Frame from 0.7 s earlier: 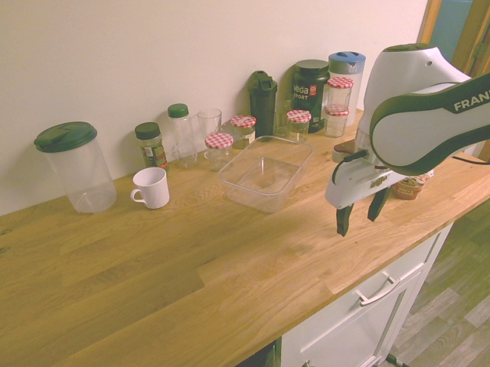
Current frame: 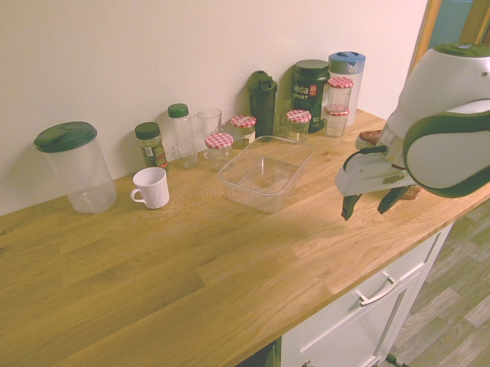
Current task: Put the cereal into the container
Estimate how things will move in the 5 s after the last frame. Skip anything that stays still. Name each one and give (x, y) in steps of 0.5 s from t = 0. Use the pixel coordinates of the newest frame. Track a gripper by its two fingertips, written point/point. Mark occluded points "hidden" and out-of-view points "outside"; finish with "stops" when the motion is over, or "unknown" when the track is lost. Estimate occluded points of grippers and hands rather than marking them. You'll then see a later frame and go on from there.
small brown cereal cup: (410, 180) (410, 180) (410, 180) (410, 179) (407, 175) (402, 171) (401, 170) (397, 166) (374, 140) (333, 118) (279, 132)
robot gripper: (346, 220)/(381, 213) (374, 207)/(411, 207) (402, 194)/(440, 200) (404, 188)/(441, 194) (392, 180)/(428, 183) (386, 175)/(419, 175) (386, 173)/(417, 173) (383, 169)/(411, 169) (359, 145)/(388, 145) (318, 123)/(348, 120) (263, 137)/(292, 132)

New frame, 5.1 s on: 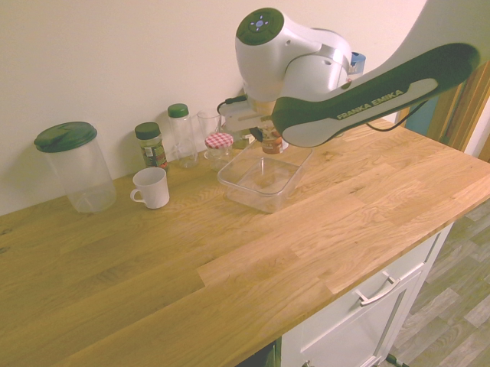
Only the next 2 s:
small brown cereal cup: (273, 138) (266, 156) (261, 162) (256, 168) (253, 173)
robot gripper: (259, 141)/(286, 137) (254, 159)/(280, 155) (245, 168)/(274, 166) (235, 177)/(268, 176) (228, 183)/(263, 184)

